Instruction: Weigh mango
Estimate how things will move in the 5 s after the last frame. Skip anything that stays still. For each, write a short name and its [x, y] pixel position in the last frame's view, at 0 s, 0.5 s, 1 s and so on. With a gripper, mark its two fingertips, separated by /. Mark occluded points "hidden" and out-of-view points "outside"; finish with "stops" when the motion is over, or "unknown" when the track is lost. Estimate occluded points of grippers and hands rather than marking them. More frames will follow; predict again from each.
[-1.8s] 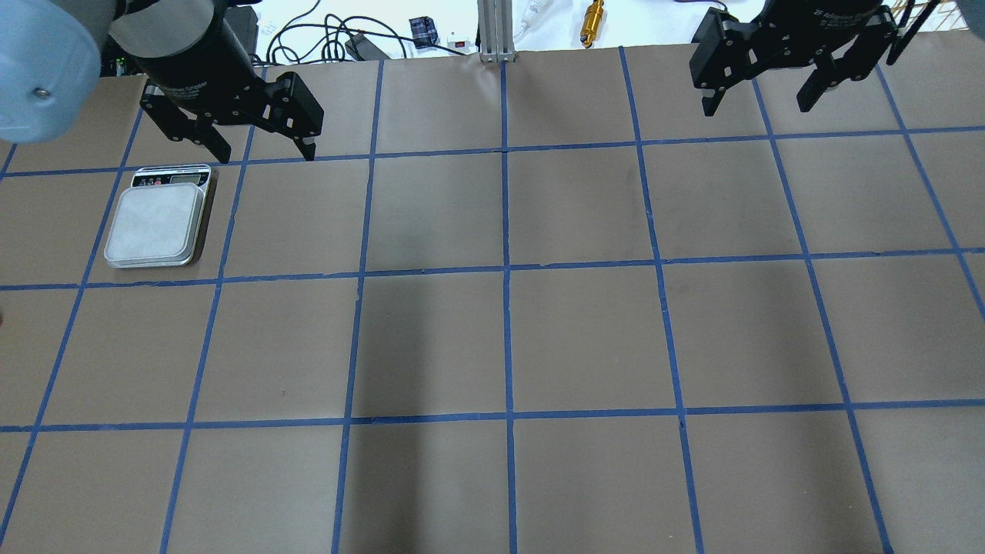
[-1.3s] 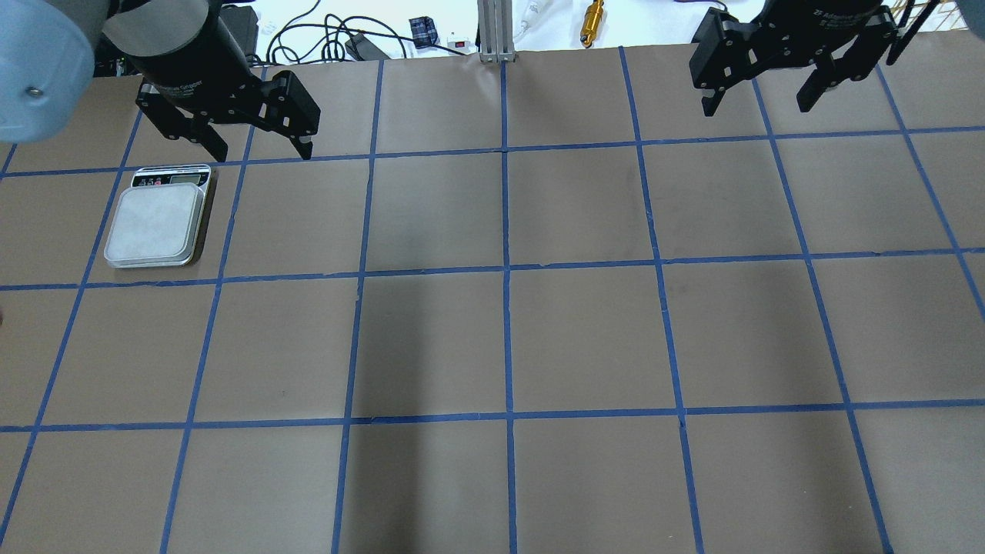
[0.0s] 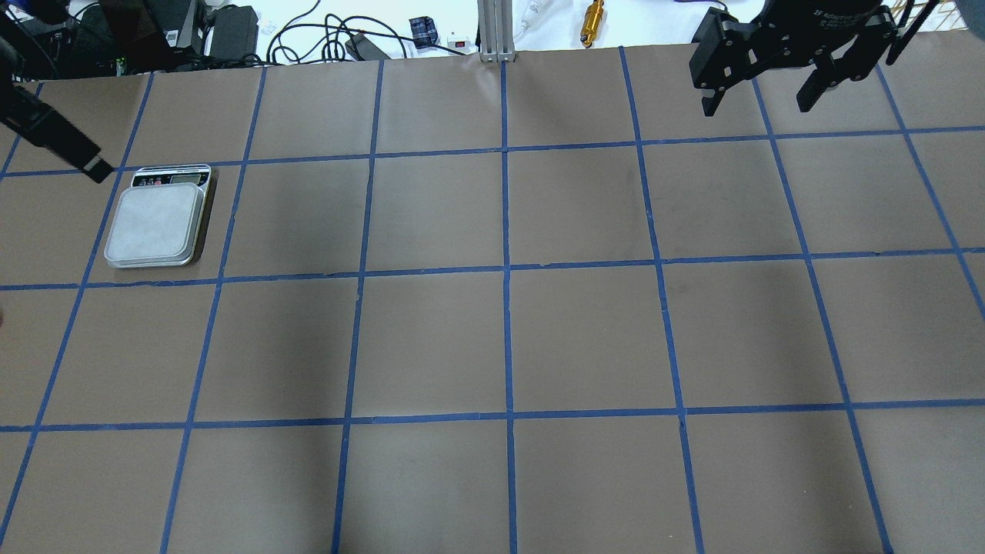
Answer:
robot's left gripper: [41, 139]/[95, 175] outside outside outside outside outside outside outside outside outside outside

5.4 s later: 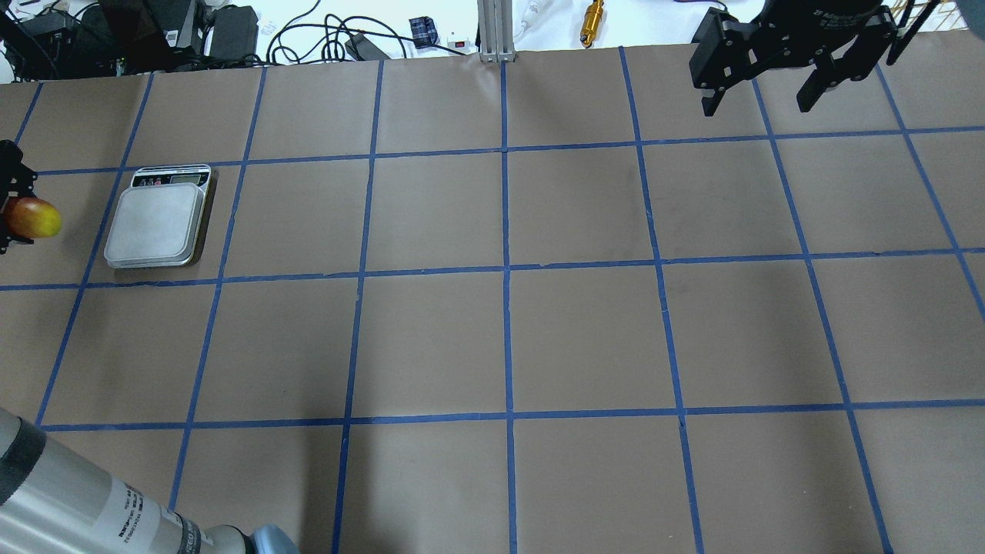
red-yellow mango: [28, 217] [69, 212] [111, 207] [136, 203] stops
robot's left gripper: [42, 211]/[28, 242] [124, 197]/[115, 226] [146, 201]/[137, 229] [150, 202]/[142, 230] [153, 198]/[145, 231] [124, 174]/[115, 216] [33, 148]/[26, 197] outside [28, 144]/[74, 185] [171, 152]/[241, 172] [214, 165]/[294, 171]

